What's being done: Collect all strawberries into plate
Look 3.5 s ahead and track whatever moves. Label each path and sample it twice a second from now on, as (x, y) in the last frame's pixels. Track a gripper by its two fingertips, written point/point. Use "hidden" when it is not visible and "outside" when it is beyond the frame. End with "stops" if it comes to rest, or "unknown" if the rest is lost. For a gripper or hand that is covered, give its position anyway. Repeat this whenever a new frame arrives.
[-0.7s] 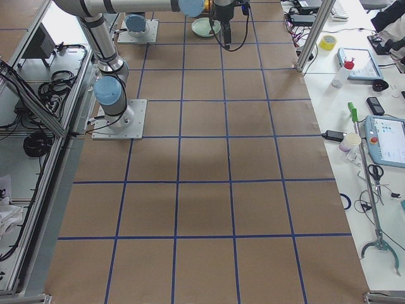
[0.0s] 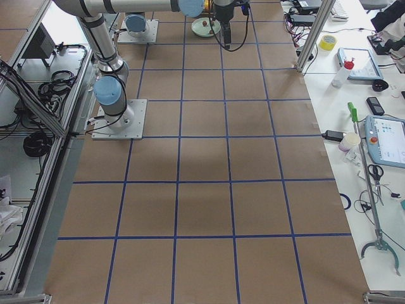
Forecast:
robot's left gripper: (210, 14)/(212, 21) outside/(216, 3) outside outside outside stops

